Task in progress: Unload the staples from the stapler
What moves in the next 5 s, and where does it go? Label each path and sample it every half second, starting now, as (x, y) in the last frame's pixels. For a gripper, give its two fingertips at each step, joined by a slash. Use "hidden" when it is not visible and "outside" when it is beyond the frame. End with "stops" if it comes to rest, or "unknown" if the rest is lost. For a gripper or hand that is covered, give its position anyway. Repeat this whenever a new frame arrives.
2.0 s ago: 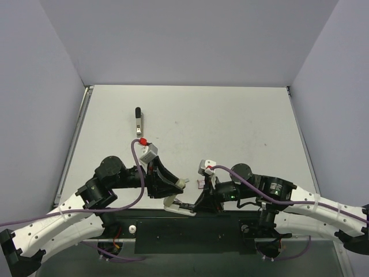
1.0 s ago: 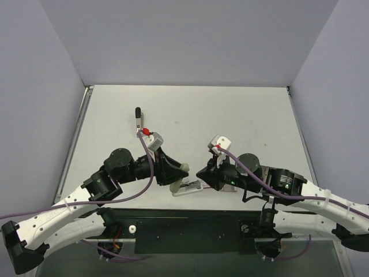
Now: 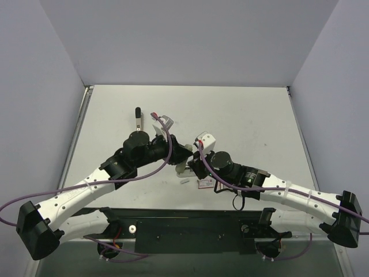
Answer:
beige stapler: (186, 164) (183, 157) (178, 151) (174, 147) (173, 147) (172, 147) (172, 148) (172, 146) (171, 147) (172, 154) (170, 161)
robot's left gripper: (188, 149)/(192, 151) (185, 142)/(189, 143) (182, 135)/(187, 136) (178, 126)/(183, 127) (175, 128)/(181, 129) (175, 128)/(180, 128) (176, 128)/(180, 129) (172, 132)/(176, 133) (170, 132)/(174, 134) (172, 138)/(175, 140) (174, 148)/(177, 150)
robot's right gripper: (188, 163)/(189, 162) (183, 160)/(185, 160) (178, 157)/(179, 157) (170, 153)/(171, 152) (169, 151)/(170, 150) (169, 150)/(170, 150) (172, 150)/(173, 149) (185, 151)/(186, 150) (195, 162)/(196, 161) (185, 166)/(187, 165) (180, 162)/(181, 161)

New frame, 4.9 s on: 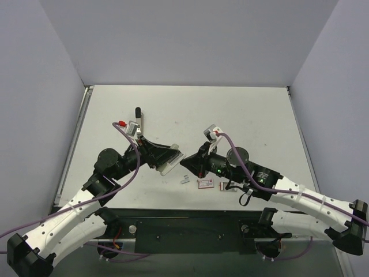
beige stapler: (170, 160) (167, 162) (165, 160) (175, 164) (182, 165) (178, 149) (162, 129) (159, 120) (157, 121) (157, 127) (157, 127)
robot's left gripper: (175, 148)/(177, 150) (174, 152)/(176, 155) (175, 150)/(176, 153) (182, 153)/(184, 156) (189, 154)/(191, 156) (179, 139)/(184, 139) (160, 122)/(166, 121) (155, 117)/(161, 116) (153, 116)/(158, 115) (151, 118)/(159, 117) (152, 116)/(163, 115)
robot's right gripper: (180, 162)/(181, 161) (173, 162)/(174, 161) (170, 159)/(171, 158) (180, 163)/(181, 162) (195, 164)/(196, 163) (203, 164)/(204, 163) (203, 172)/(204, 171) (203, 174)/(204, 174) (203, 175)/(204, 174) (204, 177)/(206, 176) (210, 179)/(219, 177)

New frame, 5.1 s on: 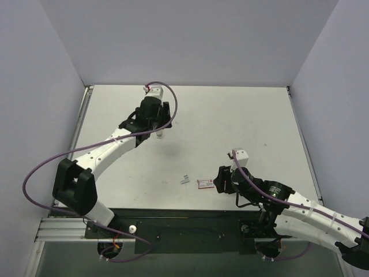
red and white staple box sleeve: (205, 184) (205, 184) (205, 184) (205, 184) (205, 184) (205, 184) (205, 184) (205, 184) (199, 183) (195, 182) (195, 182)
open staple box tray: hidden (228, 186) (228, 186) (228, 186) (228, 186) (228, 186) (227, 185) (223, 184) (216, 183) (213, 183) (213, 183)
robot's left gripper: (159, 120)/(170, 119) (161, 142)/(171, 143) (154, 154)/(164, 157) (154, 162)/(163, 165) (153, 163)/(163, 167) (153, 163)/(163, 167) (153, 163)/(162, 166) stops
robot's right gripper: (214, 181)/(225, 179) (230, 182)/(244, 182) (233, 186)/(249, 187) (225, 189)/(241, 189) (223, 193)/(238, 194) (222, 194)/(239, 195) (220, 191)/(237, 191) (216, 186)/(232, 186) (208, 184)/(224, 183) (207, 185)/(223, 184) (195, 180)/(212, 177)

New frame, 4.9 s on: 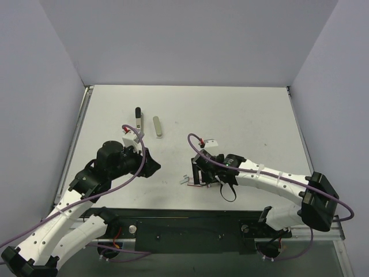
robot's left gripper: (151, 162)/(160, 165) (146, 159)/(156, 161) (144, 158)/(154, 160) (145, 158)/(154, 160) (144, 158)/(154, 160) (144, 158)/(154, 160) (145, 158)/(154, 160) (145, 158)/(154, 160) (144, 158)/(154, 160) (138, 159)/(149, 160) (138, 159)/(148, 160)
robot's right gripper: (197, 179)/(214, 176) (183, 192)/(198, 188) (180, 191)/(195, 187) (183, 179)/(198, 178) (175, 183)/(190, 181) (173, 181)/(187, 181) (168, 177)/(182, 177) (168, 178)/(183, 179) (171, 179)/(183, 179) (174, 179)/(182, 180) (175, 180)/(180, 180)

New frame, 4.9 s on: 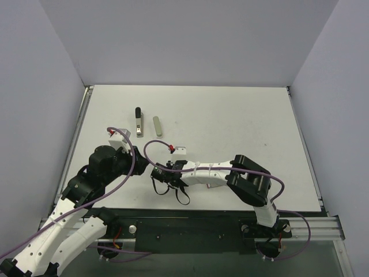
robot's right gripper: (175, 180)/(180, 180) (175, 180)/(178, 181) (182, 184)/(185, 184) (203, 180)/(206, 179) (216, 180)/(219, 180) (212, 179)/(215, 179) (210, 180)/(213, 179) stops

